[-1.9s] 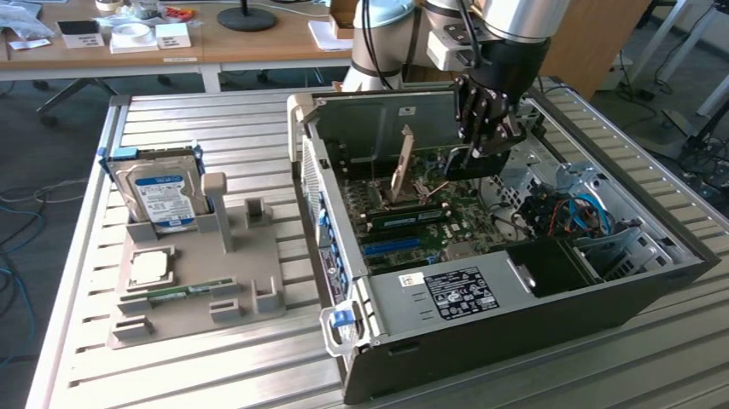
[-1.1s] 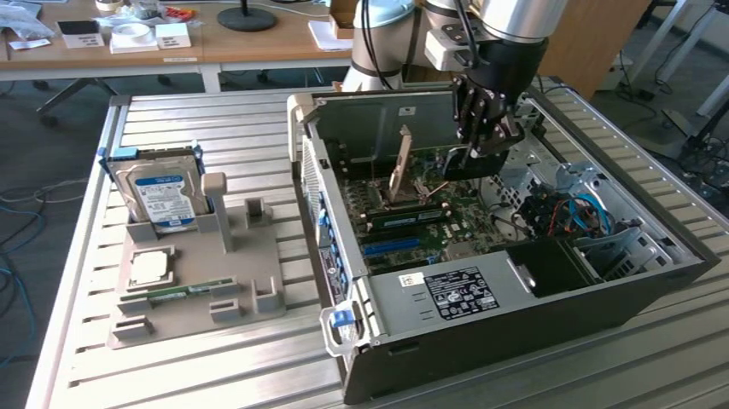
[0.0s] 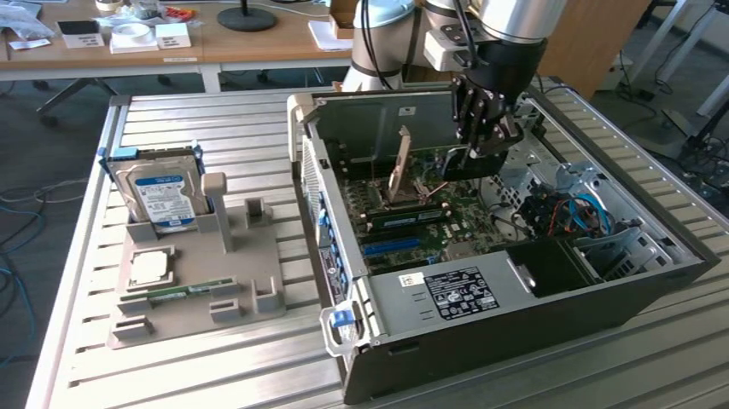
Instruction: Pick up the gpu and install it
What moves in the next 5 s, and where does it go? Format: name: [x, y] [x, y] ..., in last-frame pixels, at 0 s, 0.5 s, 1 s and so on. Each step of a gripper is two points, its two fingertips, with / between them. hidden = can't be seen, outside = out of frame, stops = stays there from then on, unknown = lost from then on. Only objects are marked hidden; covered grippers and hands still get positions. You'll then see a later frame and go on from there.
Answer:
graphics card with metal bracket: [447, 172] [445, 173] [443, 174] [441, 176] [440, 177] [439, 178] [438, 179] [437, 181] [436, 183] stops
gripper: [463, 157]/[468, 165] [461, 157]/[466, 166] [459, 159]/[464, 168] [457, 162]/[463, 171] [456, 165]/[461, 173] [455, 165]/[461, 173] [454, 166]/[460, 174] [453, 167]/[459, 175] [452, 169]/[458, 177] [450, 171]/[456, 180] [448, 173]/[453, 181]

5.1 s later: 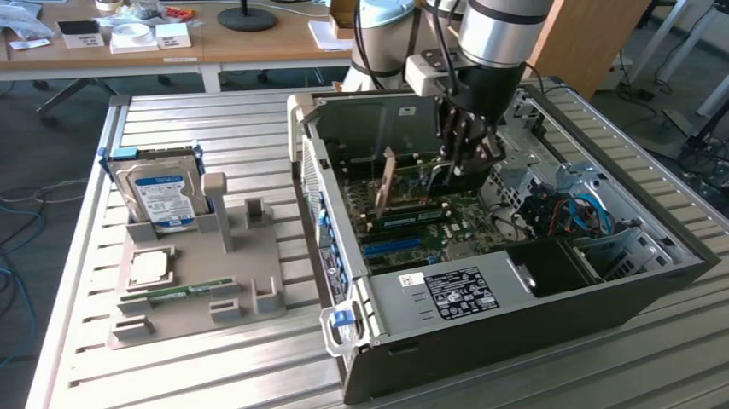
graphics card with metal bracket: [432, 186] [430, 188] [429, 189] [428, 191] [426, 193] [425, 194] [424, 195] stops
gripper: [447, 173]/[453, 181] [446, 174]/[452, 183] [444, 176]/[450, 185] [443, 179]/[448, 187] [441, 180]/[447, 189] [440, 182]/[446, 191] [438, 183]/[444, 192] stops

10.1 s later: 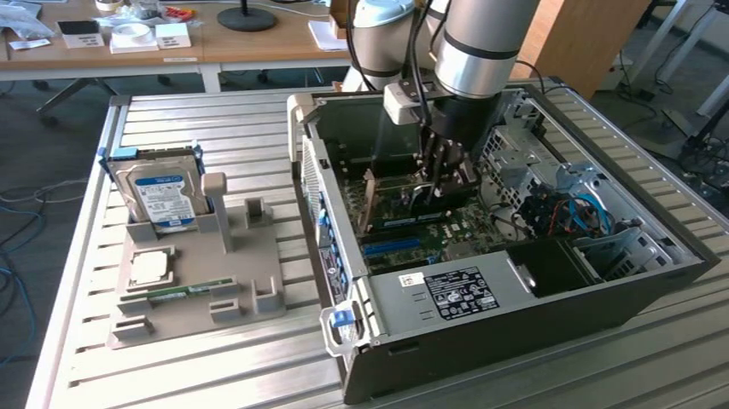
gripper: [430, 193]/[435, 202] [429, 196]/[434, 205] [428, 197]/[433, 205] [427, 197]/[432, 206] [426, 199]/[431, 208] [425, 201]/[430, 210] [425, 202]/[430, 211] [422, 202]/[427, 211] stops

